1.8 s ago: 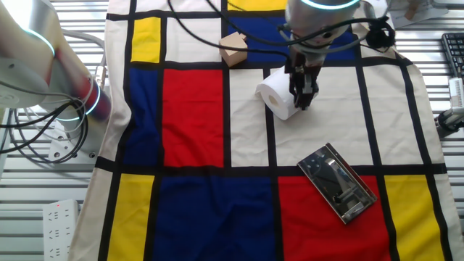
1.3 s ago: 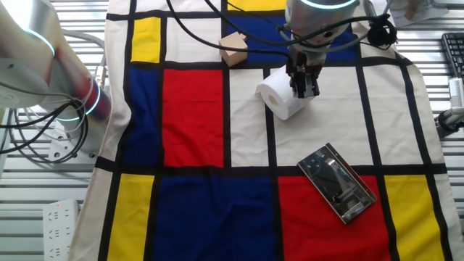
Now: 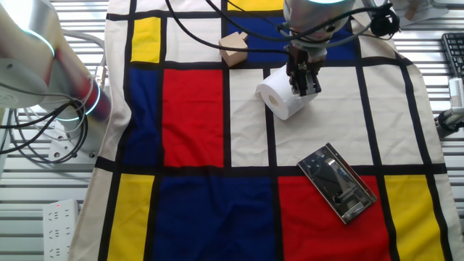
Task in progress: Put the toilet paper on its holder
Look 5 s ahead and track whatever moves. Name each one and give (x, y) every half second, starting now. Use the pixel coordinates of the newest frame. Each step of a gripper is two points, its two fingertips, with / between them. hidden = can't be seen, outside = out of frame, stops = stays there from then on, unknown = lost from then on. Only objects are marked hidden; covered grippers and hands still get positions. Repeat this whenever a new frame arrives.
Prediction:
gripper: (297, 92)/(297, 92) (296, 91)/(296, 91) (296, 89)/(296, 89) (300, 78)/(300, 78) (305, 68)/(305, 68) (304, 72)/(304, 72) (297, 77)/(297, 77) (297, 77)/(297, 77) (296, 76)/(298, 78) (289, 69)/(304, 84) (284, 62)/(311, 88)

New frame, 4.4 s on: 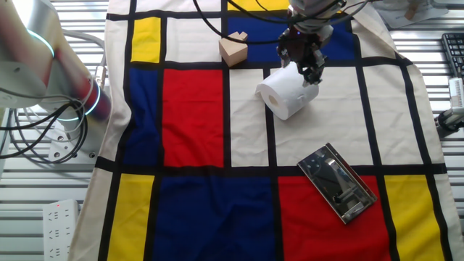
gripper: (289, 69)/(304, 83) (284, 61)/(311, 87) (285, 64)/(312, 90) (283, 67)/(308, 93) (281, 70)/(306, 96) (281, 71)/(306, 97) (281, 73)/(306, 99) (281, 73)/(306, 99) (280, 73)/(305, 98) (279, 71)/(303, 96) (277, 71)/(301, 97)

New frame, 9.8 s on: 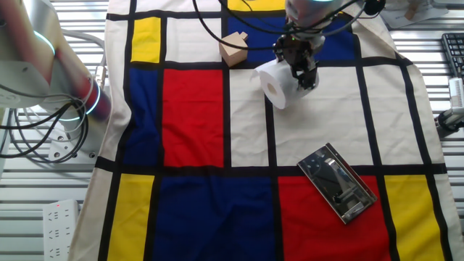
white toilet paper roll: (289, 80) (289, 77) (291, 75) (292, 75) (292, 76) (292, 77) (291, 78) (292, 83) (294, 91) (298, 103) (303, 114)
gripper: (281, 65)/(301, 88) (282, 63)/(306, 83) (282, 64)/(312, 77) (280, 68)/(313, 72) (281, 71)/(313, 69) (281, 74)/(311, 67) (276, 79)/(306, 71) (278, 84)/(308, 76) (280, 90)/(310, 81) (285, 103)/(314, 93) (289, 116)/(318, 105)

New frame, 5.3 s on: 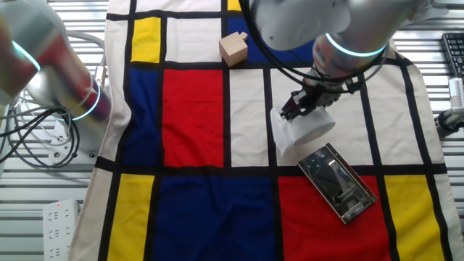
white toilet paper roll: (305, 121) (309, 127) (312, 132) (313, 135) (314, 138) (313, 140) (315, 142) (315, 144) (315, 146) stops
gripper: (291, 121)/(321, 109) (296, 126)/(325, 114) (297, 133)/(326, 119) (300, 137)/(329, 123) (300, 139)/(328, 125) (299, 141)/(328, 127) (300, 143)/(329, 129) (301, 145)/(329, 130) stops

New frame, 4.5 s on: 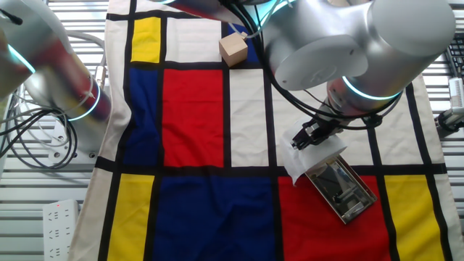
gripper: (301, 147)/(330, 132) (302, 148)/(331, 133) (302, 150)/(331, 135) (304, 152)/(333, 136) (305, 153)/(333, 138) stops

